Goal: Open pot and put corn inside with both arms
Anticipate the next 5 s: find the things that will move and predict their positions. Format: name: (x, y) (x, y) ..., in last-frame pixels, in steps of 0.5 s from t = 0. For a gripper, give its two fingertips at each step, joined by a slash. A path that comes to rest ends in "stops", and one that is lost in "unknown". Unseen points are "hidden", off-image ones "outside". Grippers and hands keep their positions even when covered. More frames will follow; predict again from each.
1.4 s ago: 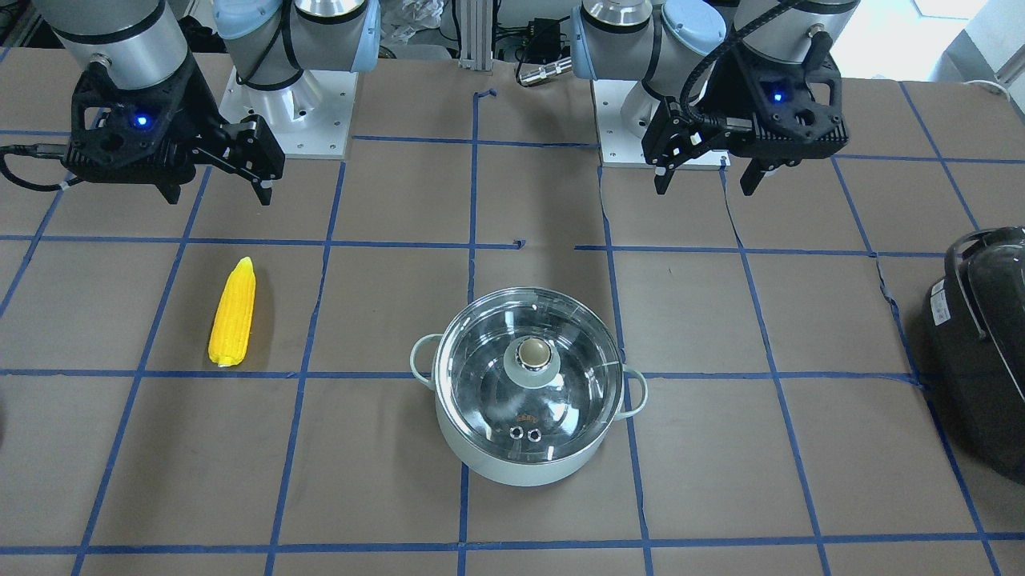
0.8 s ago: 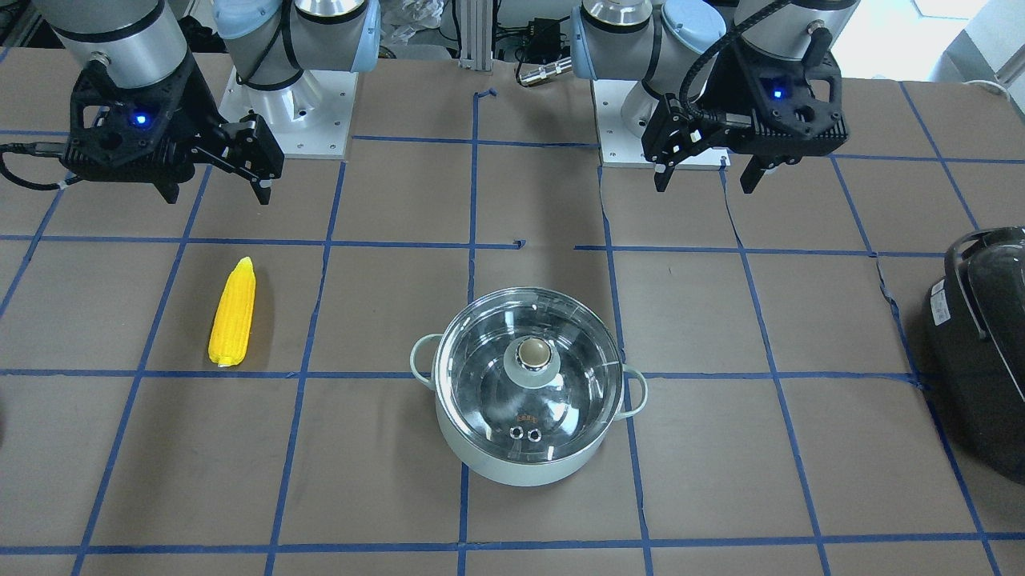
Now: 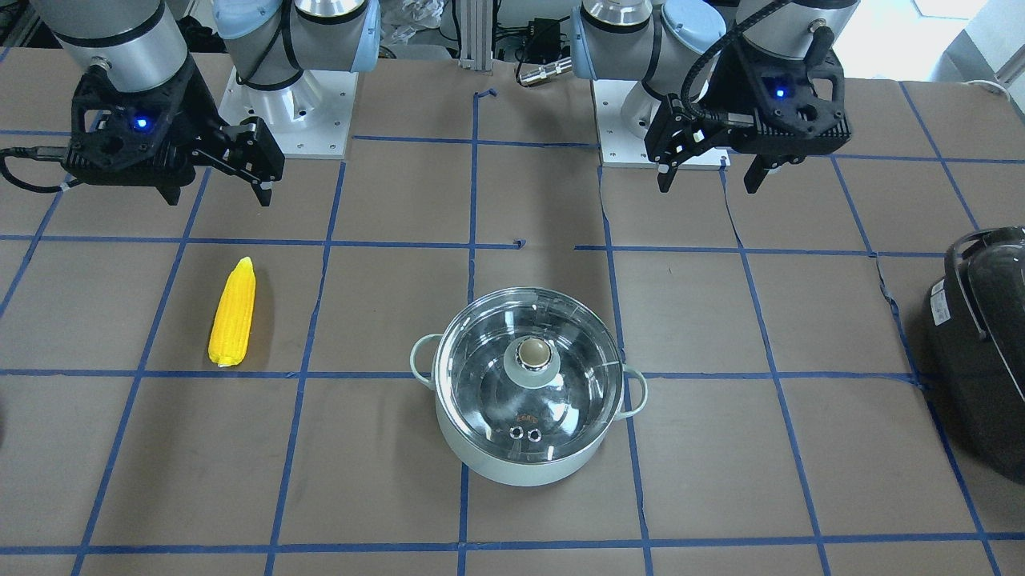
yellow corn cob: (232, 314) (232, 314) (232, 314) (232, 314) (232, 314) (232, 314) (230, 317) (228, 320) (308, 335) (409, 354) (494, 372)
glass pot lid: (528, 371) (528, 371) (528, 371) (528, 371) (528, 371) (529, 371) (529, 370) (530, 370) (616, 364) (723, 358) (802, 356)
robot's left gripper: (743, 190)/(664, 189) (740, 192)/(662, 190) (738, 197)/(660, 196) (658, 261)/(584, 257) (574, 336)/(503, 335) (570, 353)/(504, 354) (566, 356)/(506, 358) (554, 359)/(516, 360) (589, 340)/(550, 340) (747, 336)/(708, 340) (837, 347)/(804, 348)
robot's right gripper: (266, 201)/(182, 200) (263, 201)/(178, 200) (262, 205)/(178, 204) (226, 238)/(142, 233) (212, 304)/(141, 303) (248, 317)/(188, 318) (265, 322)/(211, 324) (249, 330)/(221, 330) (246, 353)/(214, 351) (370, 341)/(340, 335) (523, 379)/(495, 377)

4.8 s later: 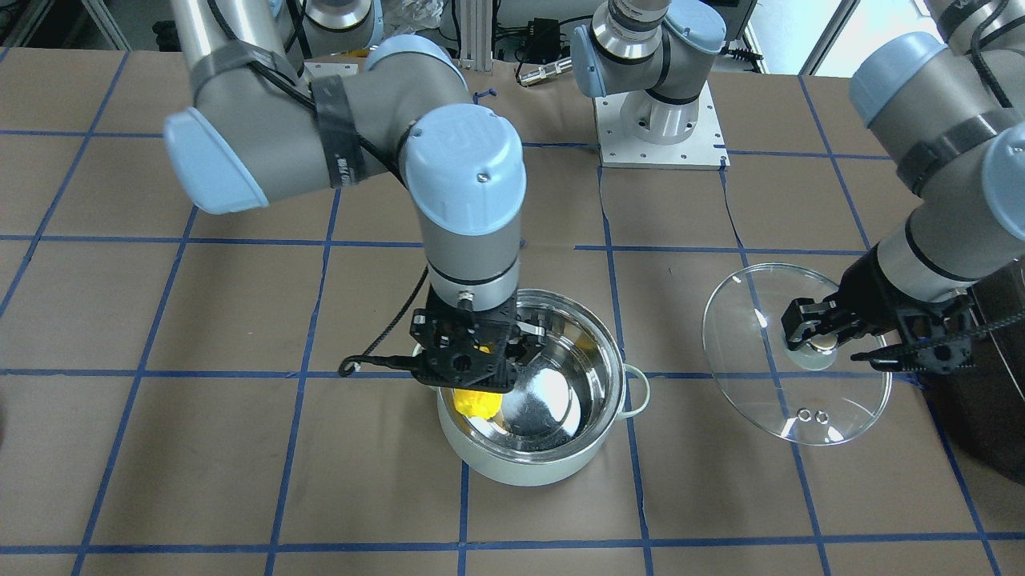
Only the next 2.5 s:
yellow corn cob: (479, 366) (528, 384) (531, 390) stops
glass pot lid: (798, 354) (811, 361) (802, 365) (790, 368) stops
robot's left gripper: (820, 343)/(785, 345) (837, 355)/(805, 355) (823, 361)/(792, 361) (812, 360)/(782, 360) (819, 358)/(778, 360) (813, 353)/(750, 361)
robot's right gripper: (492, 367)/(464, 364) (547, 387)/(519, 389) (558, 380)/(494, 385) (473, 344)/(395, 340) (305, 287)/(221, 277) (229, 235)/(145, 227)

